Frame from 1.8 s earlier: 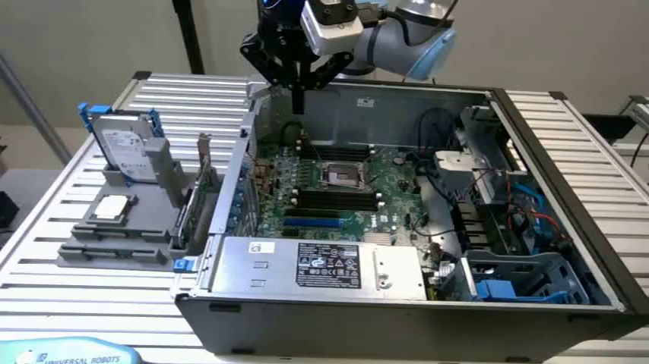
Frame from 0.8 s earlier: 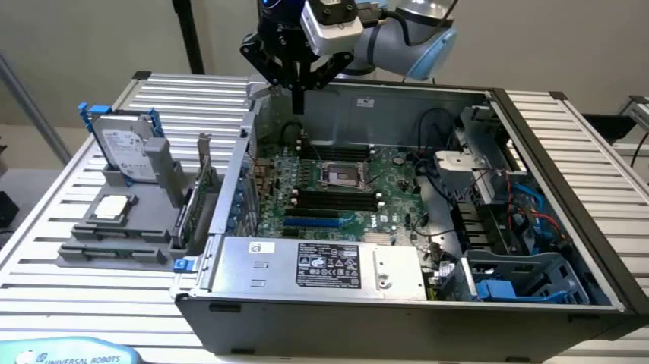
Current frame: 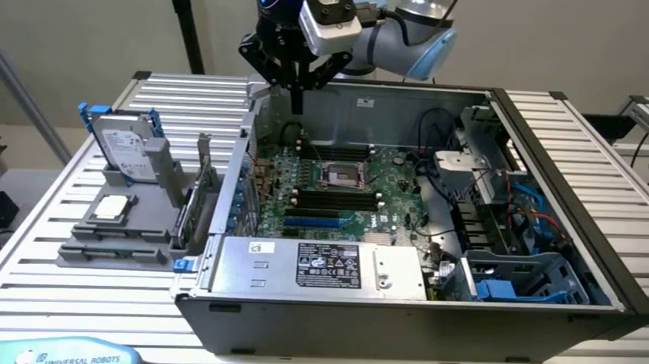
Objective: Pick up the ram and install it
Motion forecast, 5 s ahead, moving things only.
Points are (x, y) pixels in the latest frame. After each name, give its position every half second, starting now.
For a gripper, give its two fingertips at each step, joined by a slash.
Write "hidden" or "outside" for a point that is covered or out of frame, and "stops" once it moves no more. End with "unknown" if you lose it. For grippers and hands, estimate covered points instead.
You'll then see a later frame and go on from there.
gripper: (299, 110)/(299, 110) (292, 112)/(292, 112) (276, 115)/(275, 115) (257, 119)/(257, 119) (238, 122)/(237, 122) (218, 125)/(218, 125) (198, 129)/(198, 128) (178, 131)/(178, 131) (158, 134)/(157, 134) (138, 136)/(137, 136) (118, 138)/(117, 138)

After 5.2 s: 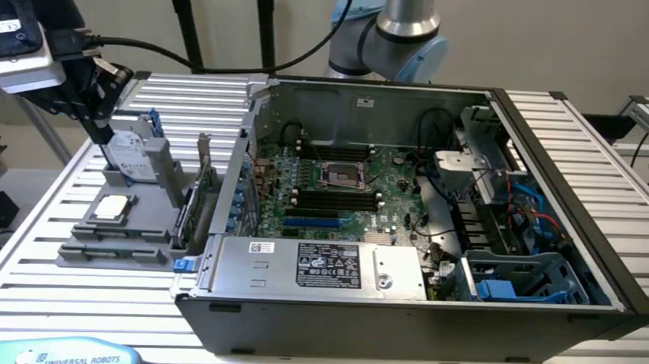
gripper: (110, 139)/(110, 139) (91, 141)/(90, 141) (73, 143)/(72, 143) (66, 144)/(66, 144) stops

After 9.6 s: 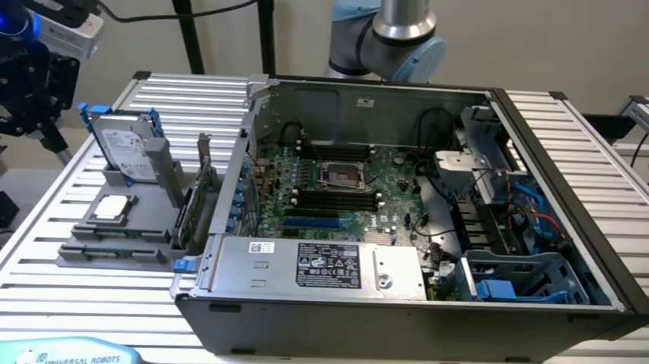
gripper: (58, 147)/(57, 148) (57, 148)/(57, 148) (57, 148)/(56, 149) (56, 149)/(56, 149) (56, 151)/(56, 151) (56, 153)/(55, 154) (60, 152)/(52, 160) (63, 153)/(51, 166) (69, 157)/(54, 174) (73, 163)/(59, 180) (77, 169)/(63, 185)

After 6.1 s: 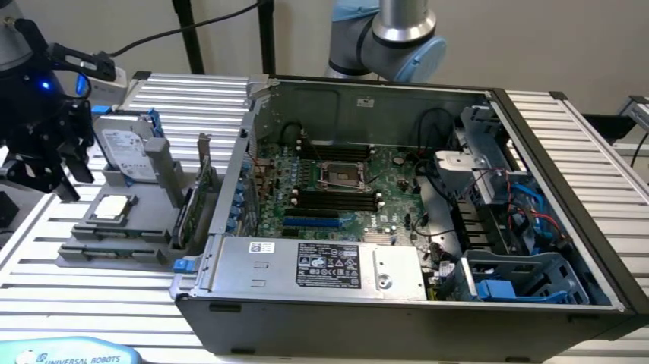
gripper: (85, 181)/(71, 197) (87, 187)/(74, 203) (89, 193)/(77, 210) (91, 200)/(79, 217) (93, 207)/(81, 224) (96, 212)/(84, 230) (99, 217)/(88, 234) (102, 221)/(91, 238) (105, 225)/(95, 242) (107, 228)/(98, 245) (110, 232)/(101, 249)

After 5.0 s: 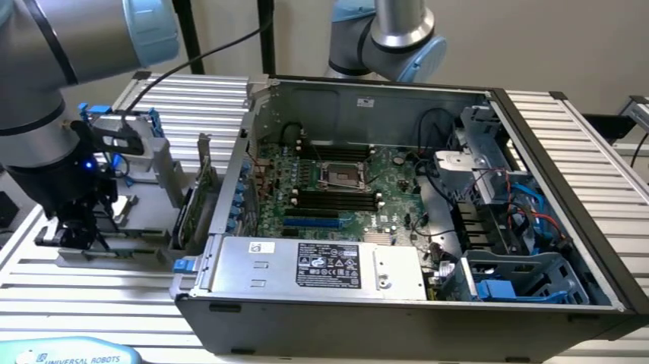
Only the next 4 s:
gripper: (110, 232)/(101, 249) (113, 236)/(105, 252) (116, 239)/(108, 256) (117, 241)/(110, 258) (118, 243)/(111, 259) stops

